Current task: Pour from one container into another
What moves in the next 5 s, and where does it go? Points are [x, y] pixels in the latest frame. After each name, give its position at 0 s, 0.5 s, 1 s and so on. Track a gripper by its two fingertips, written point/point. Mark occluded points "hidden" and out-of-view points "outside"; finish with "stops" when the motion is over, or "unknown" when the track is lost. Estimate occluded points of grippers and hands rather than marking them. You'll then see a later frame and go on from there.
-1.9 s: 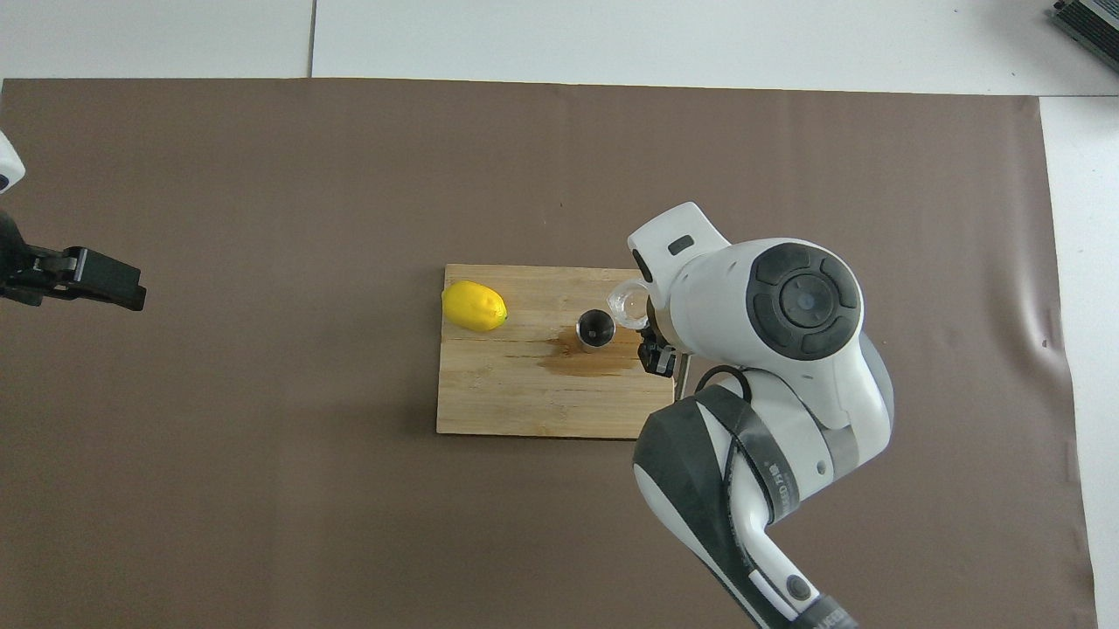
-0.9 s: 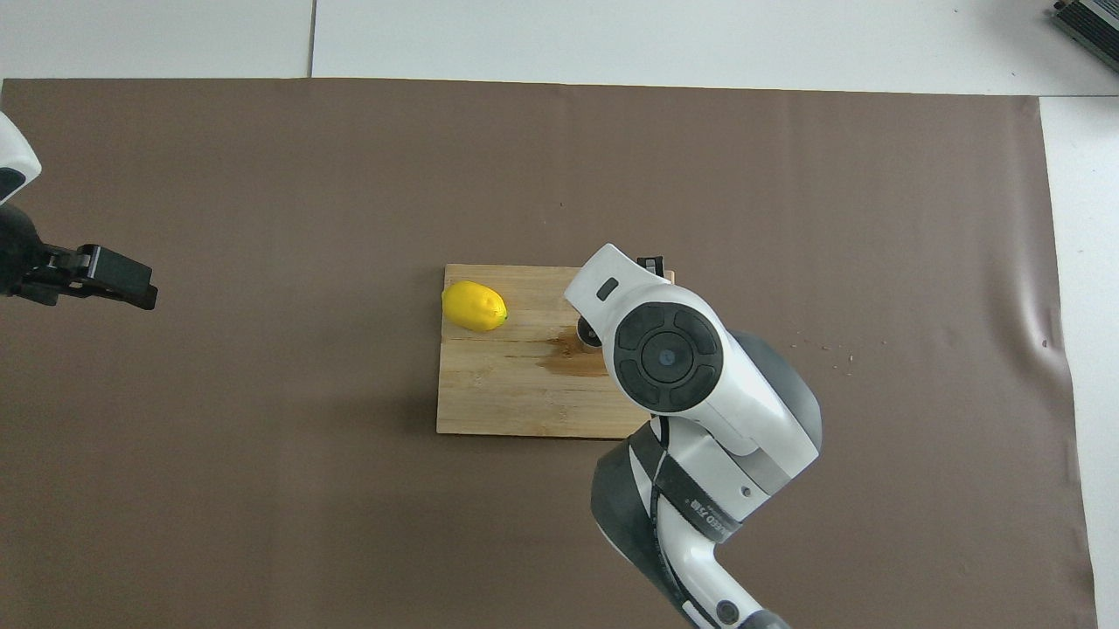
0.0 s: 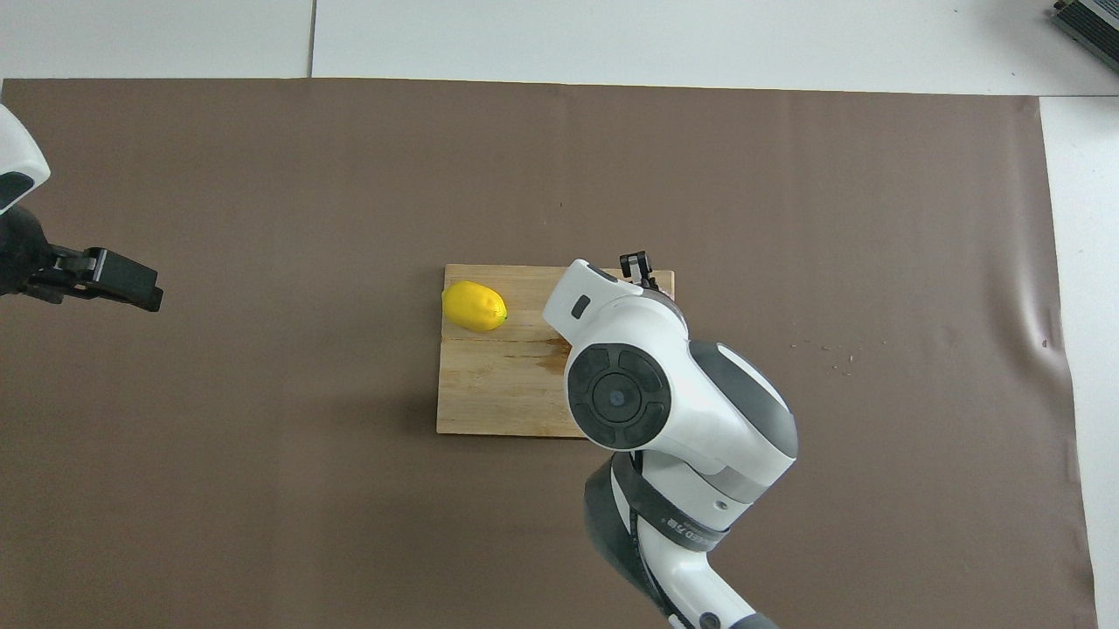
robot's left gripper: [148, 300]/[56, 293] [146, 298]/[53, 292] [141, 292]/[47, 285] [132, 283]/[35, 275] stops

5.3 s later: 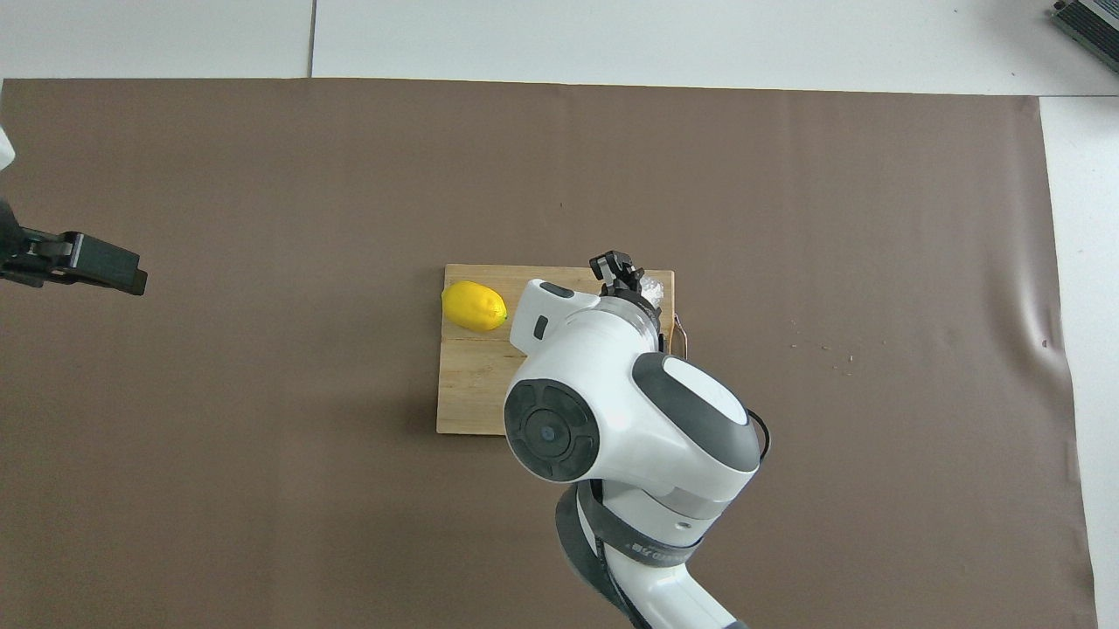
small clear glass cup: [642, 297] hidden hidden [738, 312] [805, 329] [831, 350] stops
robot's right gripper: [637, 274]/[651, 307] [656, 276]/[663, 311] [690, 284]/[692, 320] [757, 296]/[760, 328] [806, 311]/[810, 342] [832, 335]/[837, 365] [834, 337]/[840, 378] [856, 312]/[864, 374] [924, 286]/[913, 355] [919, 280]/[868, 343] [972, 236]/[885, 260]

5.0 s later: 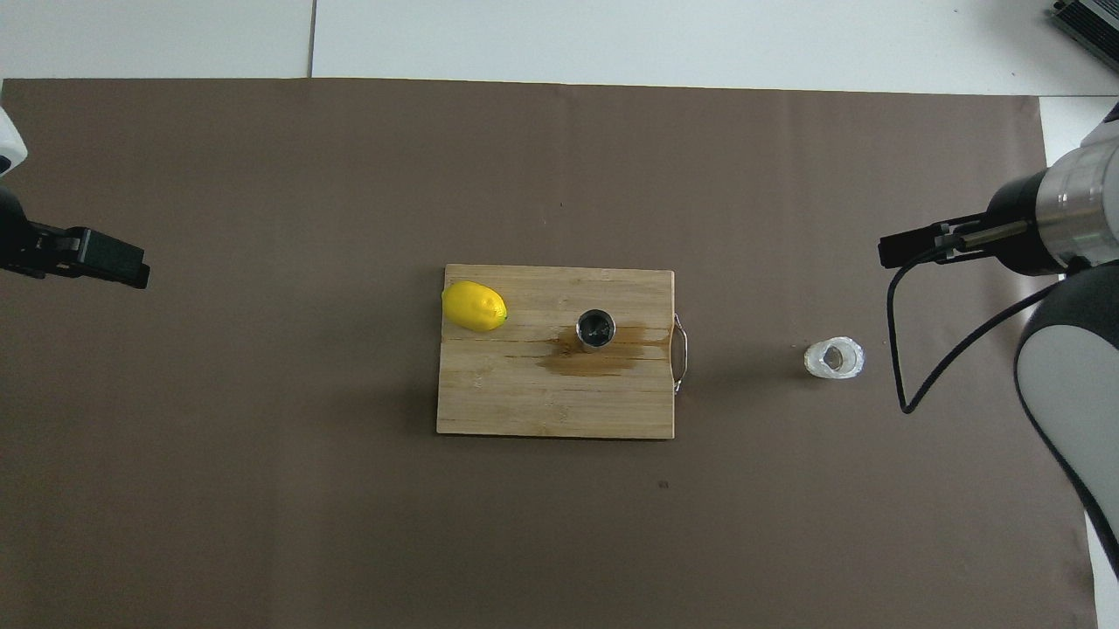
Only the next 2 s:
robot's right gripper: [973, 236]/[885, 257] [1008, 305]/[911, 294] [1019, 313]/[919, 301] [1021, 313]/[921, 301] [1032, 311]/[932, 297]

